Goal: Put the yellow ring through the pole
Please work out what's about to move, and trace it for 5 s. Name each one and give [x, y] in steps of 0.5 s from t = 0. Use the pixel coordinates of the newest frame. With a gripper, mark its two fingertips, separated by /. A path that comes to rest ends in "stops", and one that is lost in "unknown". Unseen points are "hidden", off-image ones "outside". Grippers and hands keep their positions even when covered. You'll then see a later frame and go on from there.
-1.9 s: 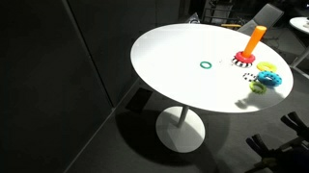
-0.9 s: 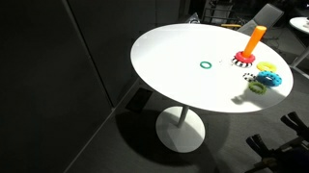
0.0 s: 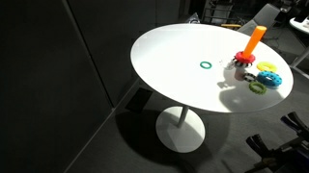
gripper: [297, 22]/[279, 22] [286, 32]/[269, 34] [286, 33]/[268, 36] [283, 48]/[265, 52] [279, 55]/[262, 62] [278, 61]/[261, 67] [277, 66]/[261, 72] [272, 76]/[257, 82] [266, 79]/[252, 85] [260, 81]/[248, 86] [260, 83]/[248, 89]

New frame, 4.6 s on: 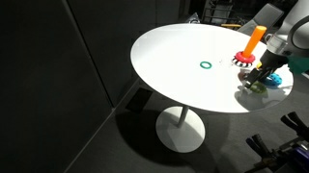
yellow-green ridged ring: [257, 87] [257, 88] [257, 88] [260, 86] [266, 72] [270, 57] [272, 43] [274, 31] [271, 27] [268, 24] [262, 26]
gripper: [260, 81]/[247, 87] [260, 84]/[248, 89] [258, 83]/[249, 87] [260, 81]/[251, 85] [267, 68]/[257, 72] [272, 54]/[260, 57] [274, 41]/[262, 43] [278, 28]/[264, 29] [277, 22]/[263, 23] [272, 22]/[259, 22] [266, 26]/[253, 26]

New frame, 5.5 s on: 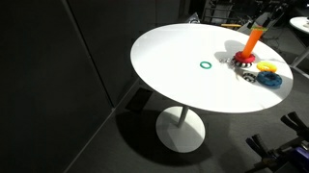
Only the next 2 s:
yellow-green ridged ring: [259, 29] [259, 32] [258, 36] [251, 48] [247, 55]
gripper: [262, 29]/[249, 28] [262, 30]/[250, 29] [263, 31]/[251, 32] [267, 33]/[249, 35] [265, 39]/[249, 41]

